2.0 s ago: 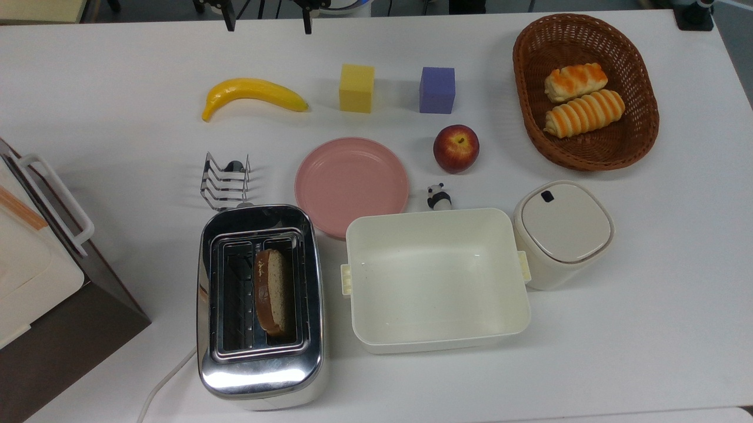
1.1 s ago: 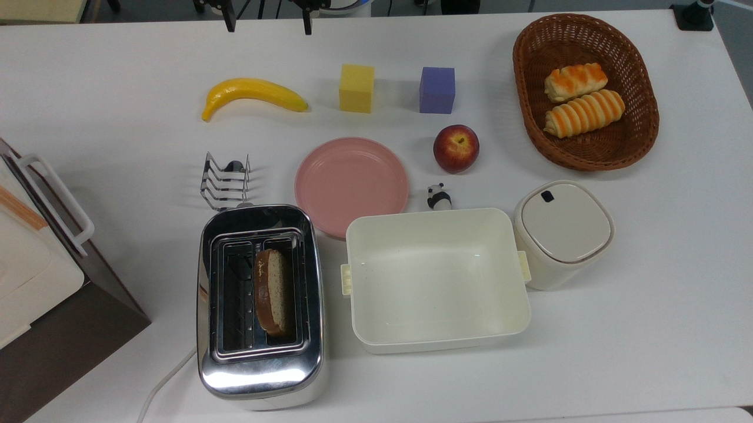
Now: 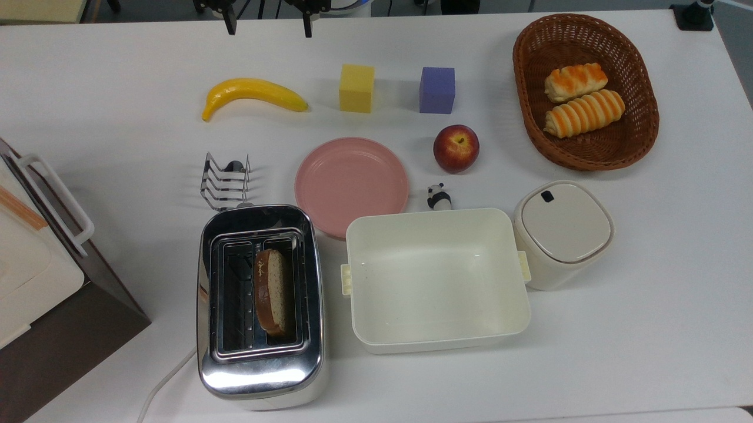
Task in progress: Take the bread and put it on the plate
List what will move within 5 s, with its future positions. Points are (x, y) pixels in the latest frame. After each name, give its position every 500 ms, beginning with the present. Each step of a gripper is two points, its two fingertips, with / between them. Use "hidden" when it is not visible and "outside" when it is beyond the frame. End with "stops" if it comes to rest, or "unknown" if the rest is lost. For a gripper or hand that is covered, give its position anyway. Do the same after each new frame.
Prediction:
gripper: (237, 31)/(306, 34) (234, 43)/(301, 46) (213, 105)/(282, 108) (202, 143)/(270, 147) (234, 188)/(299, 188) (230, 203)/(297, 203) (226, 226)/(291, 227) (220, 246)/(285, 247) (227, 259)/(284, 260) (250, 265)/(272, 265) (257, 265)/(264, 265)

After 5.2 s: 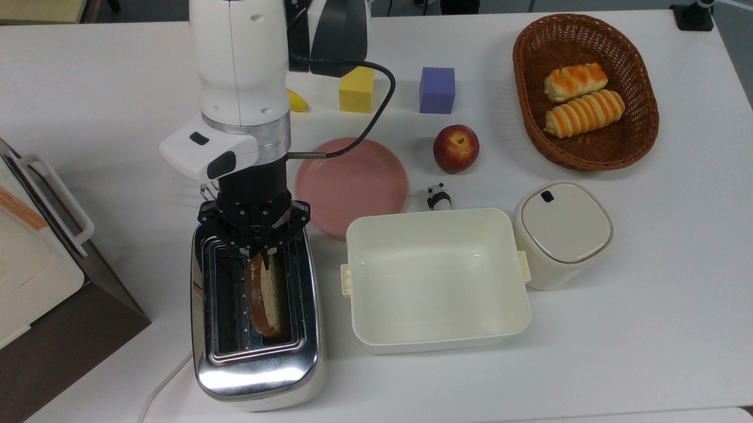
slice of bread: (266, 293) (262, 291) (269, 273) (290, 226) (301, 160) (313, 89) (315, 88) (326, 107) (331, 132) (330, 151) (341, 155)
gripper: (257, 265)/(264, 265) (256, 264)/(263, 264) (253, 240)/(260, 240) (272, 169)/(281, 169) (287, 128)/(295, 128) (291, 29)/(299, 28) (300, 56)/(307, 55) (310, 78)/(317, 77) (322, 107)/(328, 106) (318, 132)/(324, 131) (333, 132)/(339, 131)

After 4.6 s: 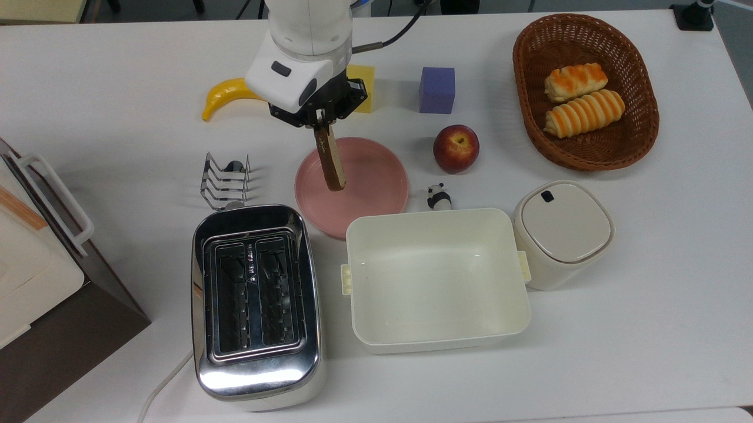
slice of bread: (329, 154) (343, 155) (349, 161) (354, 162) (358, 161) (389, 170) (397, 173) stops
gripper: (319, 132)/(325, 131) (334, 132)/(339, 131) (338, 137)/(344, 136) (344, 137)/(349, 136) (333, 139)/(361, 134) (318, 137)/(374, 129) (315, 137)/(372, 129) (291, 132)/(350, 128) (254, 117)/(319, 118) (190, 61)/(261, 71) (210, 39)/(280, 45)

